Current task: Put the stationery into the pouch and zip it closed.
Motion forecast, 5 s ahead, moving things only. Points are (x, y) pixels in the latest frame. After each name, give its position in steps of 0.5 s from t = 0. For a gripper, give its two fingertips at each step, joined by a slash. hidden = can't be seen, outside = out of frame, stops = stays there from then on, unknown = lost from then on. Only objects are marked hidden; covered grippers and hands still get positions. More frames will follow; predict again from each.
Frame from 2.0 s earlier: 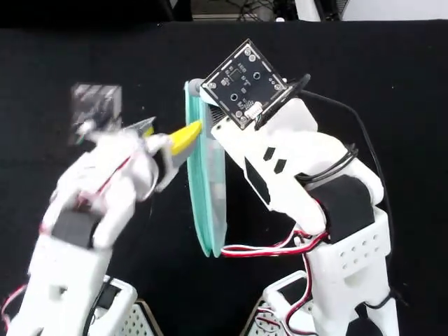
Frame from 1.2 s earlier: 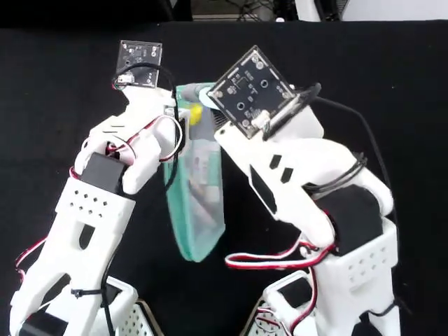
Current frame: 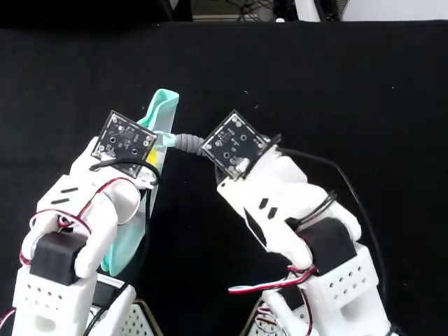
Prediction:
translucent pouch with mint-green trim: (138, 182) (141, 183) (143, 184) (145, 185) (145, 185) (139, 186) (132, 187) (134, 188) (132, 188) (142, 188) (144, 189)
left gripper: (154, 149)/(143, 144) (159, 155)/(147, 148) (162, 157)/(150, 150) (166, 159)/(153, 151) (167, 161)/(154, 153) (156, 162)/(143, 154) (143, 169)/(127, 160) (146, 170)/(130, 161) (143, 170)/(127, 161) (165, 163)/(151, 155) (169, 165)/(155, 157)
right gripper: (212, 152)/(216, 145) (190, 158)/(204, 139) (187, 165)/(205, 140) (185, 172)/(206, 142) (172, 173)/(192, 140) (168, 167)/(188, 137) (155, 163)/(175, 138) (151, 166)/(173, 130) (149, 160)/(165, 141) (175, 148)/(181, 140) (185, 146)/(190, 140)

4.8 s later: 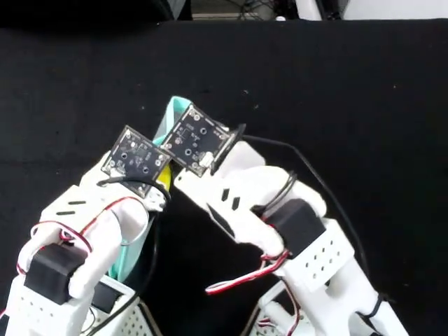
translucent pouch with mint-green trim: (143, 188) (146, 190) (147, 192) (149, 191) (148, 191) (148, 191) (148, 191) (148, 190) (151, 189) (154, 188) (158, 187)
left gripper: (167, 164)/(153, 156) (171, 167)/(158, 158) (166, 173)/(152, 164) (159, 176)/(147, 167) (156, 174)/(143, 166) (156, 174)/(143, 166) (156, 175)/(144, 166) (157, 175)/(145, 166) (158, 174)/(146, 167) (159, 174)/(148, 167) (161, 174)/(151, 167)
right gripper: (177, 148)/(182, 141) (197, 144)/(202, 139) (189, 146)/(194, 140) (204, 130)/(210, 124) (197, 144)/(215, 126) (182, 153)/(204, 125) (188, 148)/(202, 130) (195, 143)/(200, 136) (203, 132)/(208, 126) (211, 121)/(215, 116) (219, 114)/(224, 109)

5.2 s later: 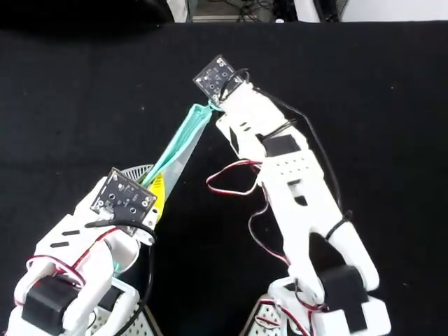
translucent pouch with mint-green trim: (158, 186) (160, 186) (148, 186) (169, 195) (189, 205) (209, 214) (198, 219) (203, 239) stops
left gripper: (162, 173)/(152, 167) (163, 172)/(153, 167) (152, 169)/(141, 163) (186, 179)/(176, 172) (220, 189)/(211, 181) (255, 199)/(246, 190) (245, 197)/(224, 176) (197, 185)/(171, 167) (102, 181)/(76, 176) (78, 230)/(66, 230) (93, 225)/(85, 226)
right gripper: (220, 113)/(224, 108) (222, 113)/(226, 108) (240, 120)/(245, 113) (277, 137)/(287, 133) (315, 155)/(330, 153) (352, 173)/(372, 173) (351, 175)/(370, 175) (344, 174)/(363, 172) (326, 186)/(344, 183) (295, 216)/(307, 213) (297, 222)/(304, 220)

